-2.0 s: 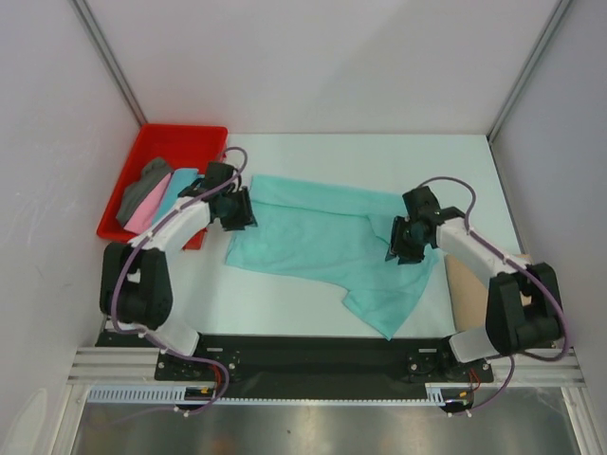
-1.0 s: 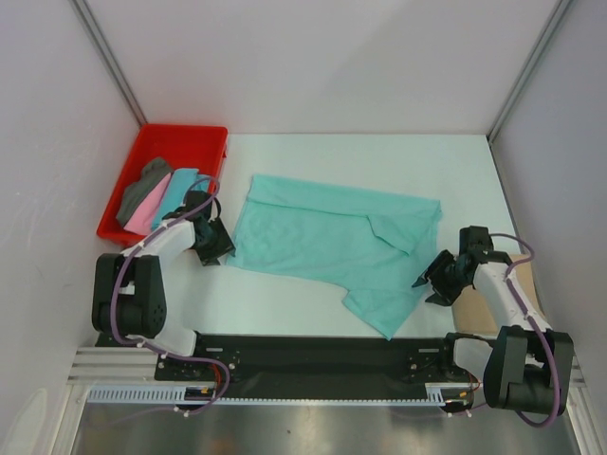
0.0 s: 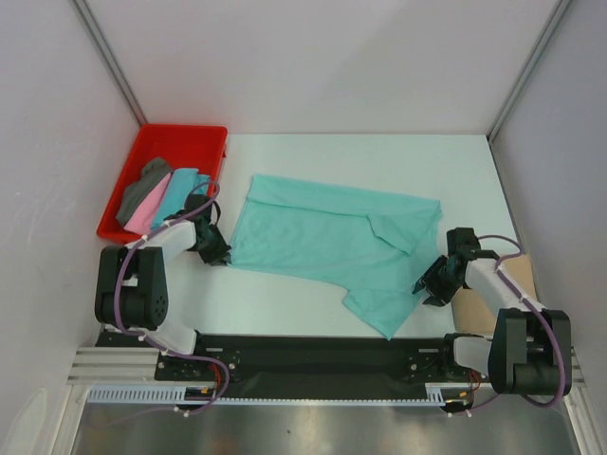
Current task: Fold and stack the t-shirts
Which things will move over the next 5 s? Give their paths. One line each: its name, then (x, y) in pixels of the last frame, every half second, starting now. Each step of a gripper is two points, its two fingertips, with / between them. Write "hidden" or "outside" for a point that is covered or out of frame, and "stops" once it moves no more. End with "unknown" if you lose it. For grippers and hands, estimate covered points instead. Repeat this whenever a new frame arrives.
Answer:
teal t-shirt: (340, 244) (340, 245) (340, 246) (340, 232) (340, 224) stops
robot's left gripper: (226, 263)/(228, 262) (229, 262)/(229, 262) (226, 271)/(226, 271) (232, 232)/(232, 232) (240, 213)/(240, 213) (241, 214)/(245, 211) (257, 205)/(267, 202) (286, 225)/(292, 223) stops
robot's right gripper: (415, 292)/(424, 301) (418, 297)/(418, 297) (420, 297)/(420, 297) (424, 249)/(424, 249) (425, 232)/(425, 232) (424, 229)/(425, 230) (397, 203)/(407, 207) (331, 239)/(334, 239) (339, 243)/(341, 243) (344, 235)/(346, 235) (345, 223)/(348, 224)

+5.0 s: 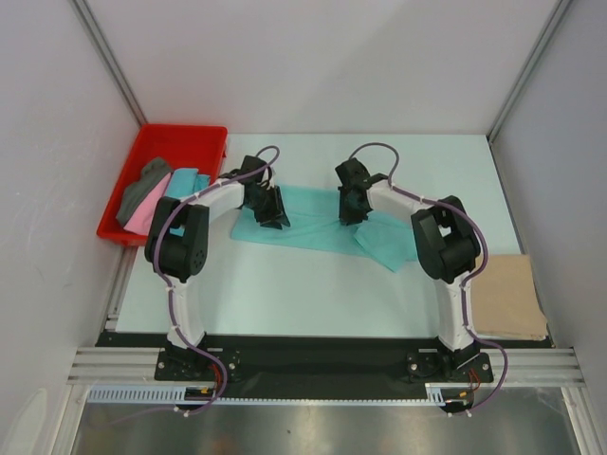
robot's left gripper: (283, 227)/(289, 225) (283, 223)/(293, 220) (339, 230)/(352, 230) (344, 234)/(355, 233) (327, 231)/(334, 229) (318, 234)/(323, 232) (313, 234)/(317, 232) (310, 234)/(315, 233) stops
robot's right gripper: (345, 223)/(348, 223) (346, 223)/(356, 223) (413, 220)/(429, 228) (423, 230)/(435, 239) (433, 253)/(433, 253) (433, 258)/(433, 258) (435, 258)/(435, 258) (425, 230)/(437, 240) (414, 231)/(423, 238) (411, 234)/(420, 241) (416, 237)/(417, 238)

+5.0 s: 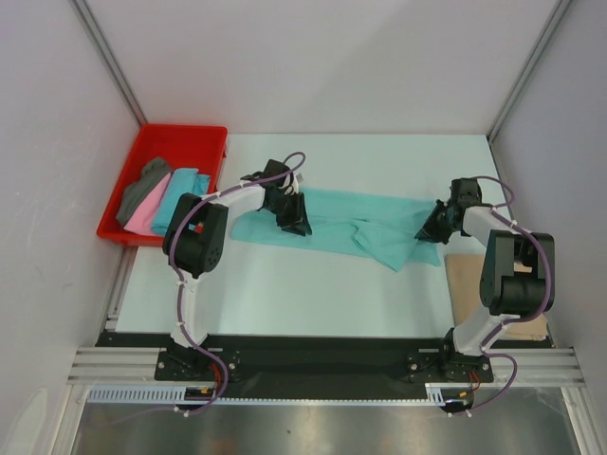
robot's left gripper: (305, 234)/(310, 232) (305, 234)/(310, 233) (305, 234)/(310, 233) (305, 234)/(310, 233) (306, 234)/(312, 232) (334, 230)/(340, 228) (351, 234)/(354, 233) (361, 225)/(364, 224) (356, 226)/(365, 225) (292, 210)/(308, 208) (254, 222)/(270, 218)
robot's right gripper: (417, 236)/(417, 236) (420, 219)/(423, 222) (416, 224)/(423, 230) (415, 230)/(416, 231) (417, 218)/(417, 218) (415, 213)/(421, 217) (409, 216)/(417, 221) (411, 222)/(419, 228) (425, 234)/(433, 241) (424, 251)/(431, 262) (418, 248)/(423, 259)

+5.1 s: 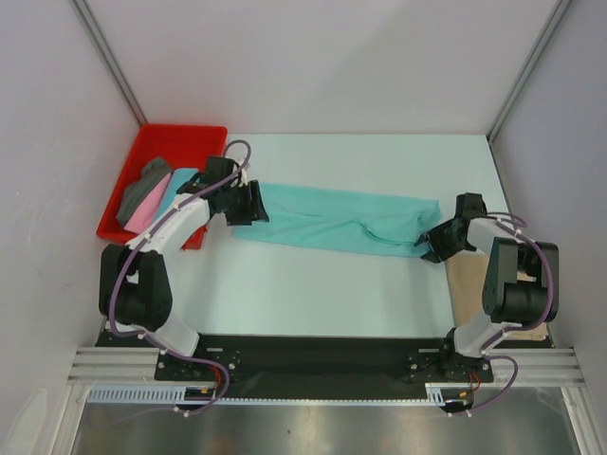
teal t-shirt: (340, 220) (336, 203) (338, 198) (339, 197) (342, 202) (347, 219) (348, 224) (348, 224) (345, 220) (340, 219) (336, 219)
robot's left gripper: (252, 223)/(268, 219) (247, 223)/(264, 220) (271, 242)/(289, 250) (270, 249)/(281, 255) (288, 266)/(288, 266) (363, 291)/(380, 303) (286, 235)/(308, 237) (265, 257)/(285, 256) (281, 261)/(284, 261) (287, 287)/(287, 287) (272, 275)/(284, 273)
robot's right gripper: (417, 245)/(423, 256) (417, 189)/(424, 198) (423, 189)/(441, 202) (416, 225)/(435, 239) (408, 229)/(426, 244) (418, 213)/(433, 229) (415, 191)/(429, 206) (407, 173)/(419, 186) (397, 161)/(401, 165) (371, 151)/(374, 155) (396, 153)/(411, 165)

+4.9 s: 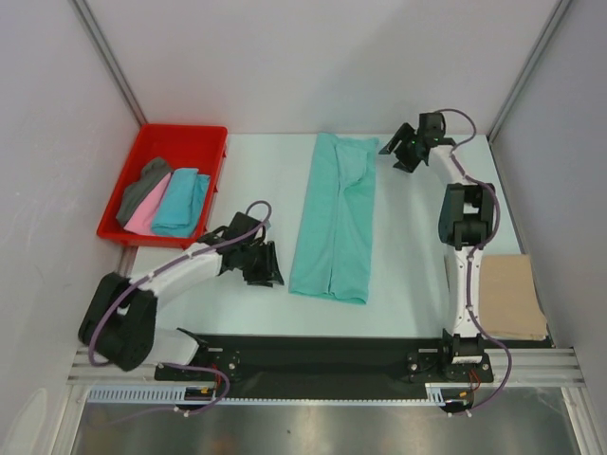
teal t-shirt: (336, 219) (336, 219) (336, 219) (336, 219) (336, 222) (336, 234) (336, 231) (335, 213) (335, 203) stops
robot's left gripper: (273, 284)/(283, 283) (274, 276)/(292, 273) (280, 279)/(297, 277) (289, 283)/(300, 280) (294, 291)/(294, 291) (303, 315)/(303, 315) (303, 306)/(303, 306) (307, 233)/(307, 233) (306, 219)/(306, 219) (307, 212)/(307, 211) (290, 207)/(305, 201)
robot's right gripper: (381, 153)/(394, 166) (376, 216)/(390, 226) (368, 286)/(382, 297) (361, 291)/(369, 300) (362, 299)/(362, 300) (372, 311)/(372, 311) (373, 291)/(373, 291) (367, 229)/(367, 229) (364, 212)/(364, 212) (363, 210)/(363, 210) (364, 194)/(369, 199)

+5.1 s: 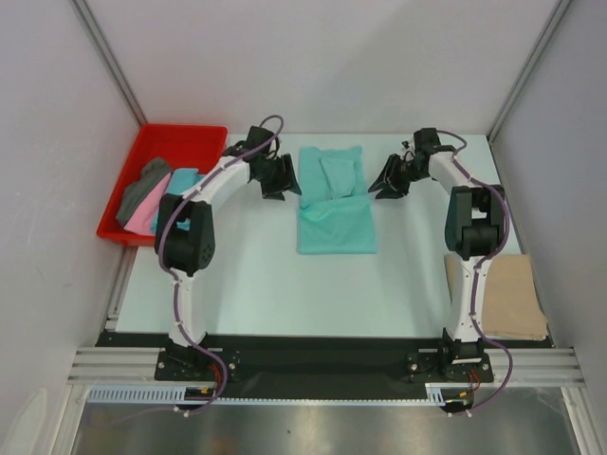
robot's left gripper: (285, 199)/(301, 194) (323, 220)/(326, 219) (323, 214)/(325, 212) (317, 200)/(325, 198) (314, 225)/(316, 224) (310, 245)/(311, 244) (314, 239)/(317, 238) (312, 253)/(313, 252) (311, 253)/(312, 253) (309, 239)/(312, 238) (313, 222)/(315, 221)
robot's right gripper: (369, 192)/(375, 198) (347, 215)/(348, 215) (342, 210)/(342, 210) (355, 201)/(355, 201) (338, 214)/(338, 214) (339, 249)/(339, 249) (327, 252)/(327, 252) (333, 257)/(333, 257) (373, 252)/(373, 252) (371, 226)/(371, 226) (351, 212)/(351, 212)

